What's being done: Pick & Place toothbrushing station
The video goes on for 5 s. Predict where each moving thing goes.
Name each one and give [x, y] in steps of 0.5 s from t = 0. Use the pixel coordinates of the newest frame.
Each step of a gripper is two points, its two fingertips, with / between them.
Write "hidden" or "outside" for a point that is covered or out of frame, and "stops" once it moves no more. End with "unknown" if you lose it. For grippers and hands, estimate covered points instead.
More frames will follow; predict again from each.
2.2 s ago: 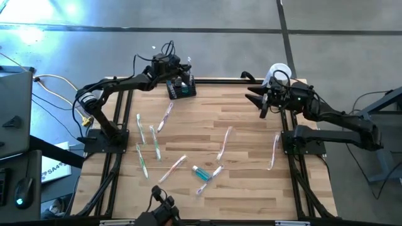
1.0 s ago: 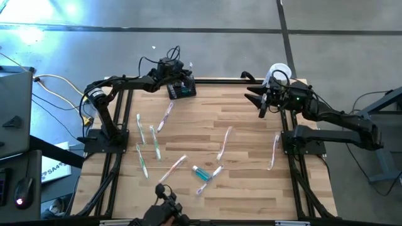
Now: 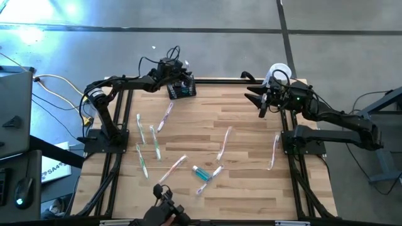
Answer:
robot's left gripper: [187, 69]/[192, 72] [188, 65]/[193, 68] [181, 64]/[184, 69] [172, 101]/[173, 108] [165, 121]/[166, 128] [162, 119]/[165, 125] [161, 116]/[165, 121] [164, 111]/[169, 115] [162, 115]/[168, 119] [163, 120]/[166, 122] [165, 123]/[166, 123]
robot's right gripper: [244, 93]/[246, 88] [244, 93]/[247, 88] [244, 94]/[246, 89] [243, 97]/[245, 91] [243, 101]/[244, 95] [242, 106]/[242, 101] [242, 109]/[242, 103] [241, 107]/[242, 101] [237, 109]/[238, 103] stops

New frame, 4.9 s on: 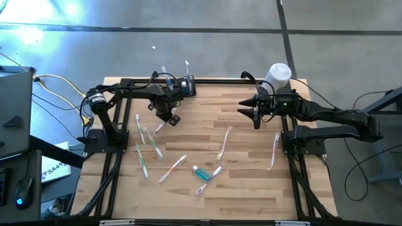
wrapped purple toothbrush: [166, 119] [174, 108] [186, 83] [188, 70] [190, 72] [191, 74] [192, 76] [193, 77] stops
robot's left gripper: [165, 124]/[165, 124] [175, 111]/[175, 111] [192, 83]/[192, 83] [189, 70]/[189, 70] [192, 71]/[192, 71] [192, 73]/[192, 73] [194, 77]/[194, 77] [194, 78]/[194, 78] [193, 79]/[194, 79] stops
robot's right gripper: [237, 109]/[238, 104] [237, 109]/[238, 103] [237, 109]/[238, 103] [237, 106]/[239, 101] [237, 104]/[239, 99] [238, 102]/[240, 97] [238, 101]/[241, 96] stops

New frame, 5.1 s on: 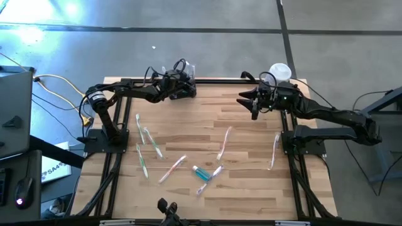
robot's left gripper: [190, 78]/[195, 82] [189, 75]/[194, 79] [187, 90]/[190, 96] [187, 129]/[185, 137] [184, 150]/[181, 158] [191, 157]/[186, 164] [200, 165]/[196, 172] [200, 170]/[199, 179] [183, 153]/[185, 163] [159, 134]/[162, 144] [158, 136]/[161, 146]
robot's right gripper: [236, 99]/[238, 94] [236, 99]/[238, 94] [235, 105]/[236, 100] [236, 124]/[234, 118] [240, 143]/[237, 138] [236, 138]/[235, 133] [238, 146]/[237, 141] [238, 159]/[235, 152] [216, 161]/[217, 153] [206, 167]/[209, 160] [202, 175]/[208, 165]

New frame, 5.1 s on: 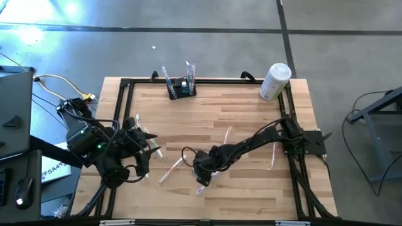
small teal mouthwash bottle: [202, 173] hidden hidden hidden hidden [213, 149] [212, 142] [212, 139] [212, 137] [213, 135] [213, 133]
wrapped lavender toothbrush: [210, 180] [210, 180] [210, 180] [212, 180] [215, 181] [217, 183] stops
robot's left gripper: [157, 137]/[161, 147] [157, 140]/[160, 150] [156, 139]/[159, 150] [156, 140]/[159, 150] [156, 141]/[158, 151] [167, 143]/[170, 154] [187, 137]/[190, 149] [201, 132]/[203, 142] [198, 129]/[201, 139] [198, 121]/[202, 136] [204, 124]/[207, 138]
robot's right gripper: [202, 174]/[207, 164] [199, 177]/[204, 167] [203, 176]/[206, 170] [206, 177]/[207, 175] [210, 168]/[211, 166] [212, 154]/[213, 151] [212, 144]/[213, 141] [212, 140]/[213, 137] [212, 137]/[213, 134] stops

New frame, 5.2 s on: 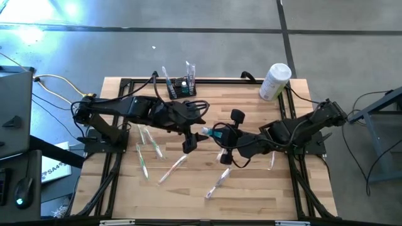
small teal mouthwash bottle: [213, 132] [212, 132] [211, 132] [211, 132] [200, 115] [188, 95] [178, 83] [180, 83] stops
robot's left gripper: [205, 124]/[208, 138] [206, 124]/[209, 138] [207, 127]/[208, 135] [207, 130]/[208, 134] [201, 122]/[203, 126] [180, 94]/[183, 95] [169, 77]/[172, 78] [173, 79]/[176, 80] [174, 80]/[177, 81] [173, 79]/[176, 80] [174, 82]/[177, 83]
robot's right gripper: [212, 134]/[212, 131] [211, 134]/[212, 131] [211, 134]/[212, 131] [211, 137]/[213, 128] [227, 134]/[231, 119] [245, 140]/[247, 128] [247, 135]/[249, 123] [248, 125]/[251, 114] stops

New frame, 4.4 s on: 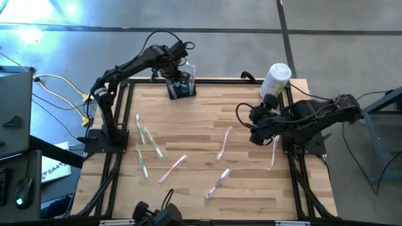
small teal mouthwash bottle: [183, 82] [182, 84] [180, 86] [179, 87] stops
robot's left gripper: [173, 79]/[176, 80] [173, 82]/[176, 83] [175, 82]/[178, 83] [176, 85]/[179, 86] [176, 83]/[179, 85] [176, 84]/[179, 85] [176, 83]/[179, 85] [176, 85]/[179, 86] stops

